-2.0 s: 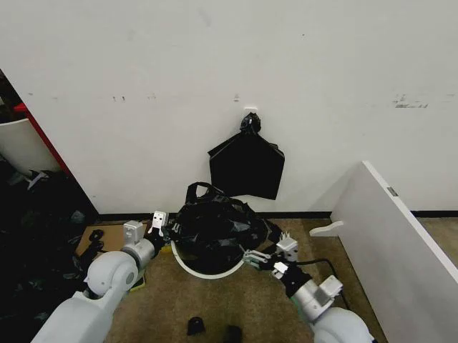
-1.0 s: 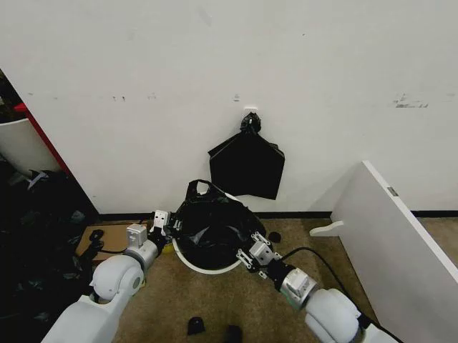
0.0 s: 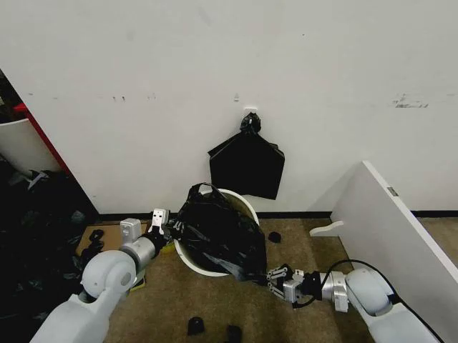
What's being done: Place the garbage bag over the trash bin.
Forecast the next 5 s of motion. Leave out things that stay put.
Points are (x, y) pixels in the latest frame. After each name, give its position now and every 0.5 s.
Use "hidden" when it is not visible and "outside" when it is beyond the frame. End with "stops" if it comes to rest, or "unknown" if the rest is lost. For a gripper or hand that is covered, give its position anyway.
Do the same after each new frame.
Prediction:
black garbage bag: (220, 234) (221, 236) (221, 237) (221, 234) (219, 234) (217, 234) (217, 236) (218, 237) (217, 239) (215, 245) (213, 246)
white trash bin: (217, 232) (222, 228) (225, 225) (221, 223) (222, 225) (222, 227) (223, 228) (223, 229) (220, 234) (217, 241) (215, 240)
robot's right gripper: (258, 278) (237, 292) (258, 271) (273, 253) (283, 274) (239, 242) (221, 231) (225, 230) (226, 231) (246, 199) (246, 203)

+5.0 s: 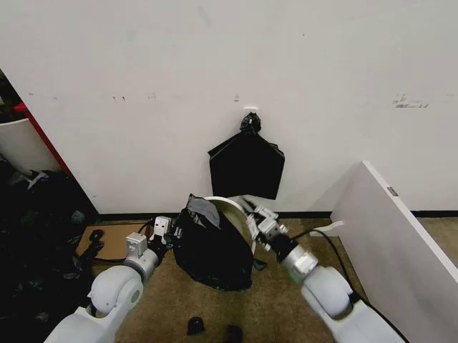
black garbage bag: (213, 246) (213, 244) (213, 241) (214, 241) (214, 242) (213, 241) (213, 239) (213, 237) (215, 237) (214, 231) (212, 225)
white trash bin: (215, 240) (216, 238) (215, 235) (216, 235) (217, 237) (217, 241) (215, 242) (214, 237) (215, 235) (213, 230) (211, 224)
robot's left gripper: (182, 221) (183, 219) (183, 217) (183, 217) (184, 218) (184, 222) (183, 220) (182, 209) (185, 212) (180, 208) (177, 209)
robot's right gripper: (246, 203) (223, 227) (223, 232) (221, 232) (222, 224) (230, 208) (247, 197) (250, 208) (250, 207) (271, 200) (277, 206)

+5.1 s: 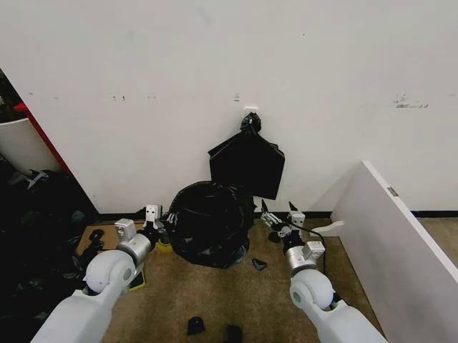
black garbage bag: (211, 224) (207, 213) (213, 217) (214, 218) (217, 221) (219, 223) (220, 224) (227, 218) (238, 228) (239, 229) (240, 233)
white trash bin: (210, 223) (206, 213) (212, 217) (213, 218) (216, 221) (219, 223) (220, 224) (227, 219) (238, 229) (239, 231) (240, 235)
robot's left gripper: (176, 207) (173, 203) (180, 204) (180, 205) (184, 205) (188, 209) (186, 211) (192, 207) (204, 216) (205, 218) (206, 222)
robot's right gripper: (278, 206) (250, 241) (245, 248) (253, 249) (253, 254) (266, 248) (296, 239) (249, 234) (247, 226) (243, 227) (247, 222)

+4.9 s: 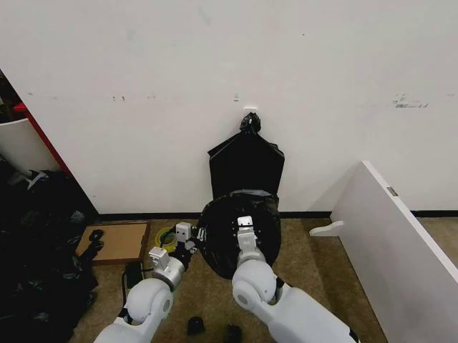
robot's right gripper: (246, 224) (247, 217) (236, 227) (242, 216) (239, 209) (242, 236) (250, 229) (245, 222) (240, 240) (235, 244) (241, 228)

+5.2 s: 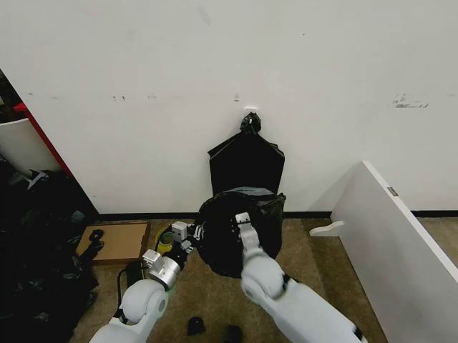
black garbage bag: (240, 230) (233, 232) (229, 246) (231, 253) (235, 259) (239, 265) (245, 270) (232, 241) (225, 228) (221, 223) (220, 222)
white trash bin: (239, 232) (233, 233) (230, 241) (233, 247) (237, 254) (242, 260) (248, 263) (234, 238) (227, 228) (224, 224) (223, 223)
robot's left gripper: (205, 216) (199, 215) (195, 220) (197, 221) (202, 226) (212, 236) (217, 236) (202, 222) (189, 224) (189, 234) (188, 229)
robot's right gripper: (242, 218) (235, 227) (269, 208) (277, 217) (274, 207) (277, 201) (290, 225) (302, 202) (270, 226) (280, 231) (282, 240)

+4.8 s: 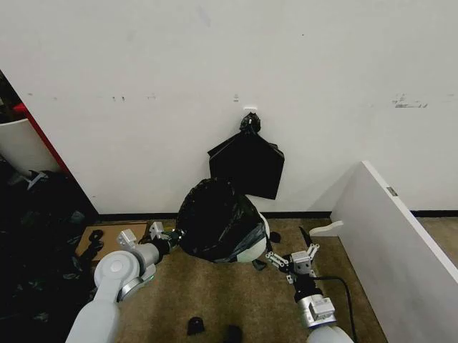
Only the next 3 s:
black garbage bag: (220, 221) (221, 223) (212, 247) (215, 251) (218, 254) stops
white trash bin: (223, 222) (223, 224) (212, 249) (215, 253) (218, 256) stops
robot's left gripper: (187, 230) (189, 231) (180, 249) (183, 250) (156, 212) (163, 218) (163, 218)
robot's right gripper: (285, 237) (299, 236) (315, 223) (309, 230) (305, 223) (319, 222) (320, 226)

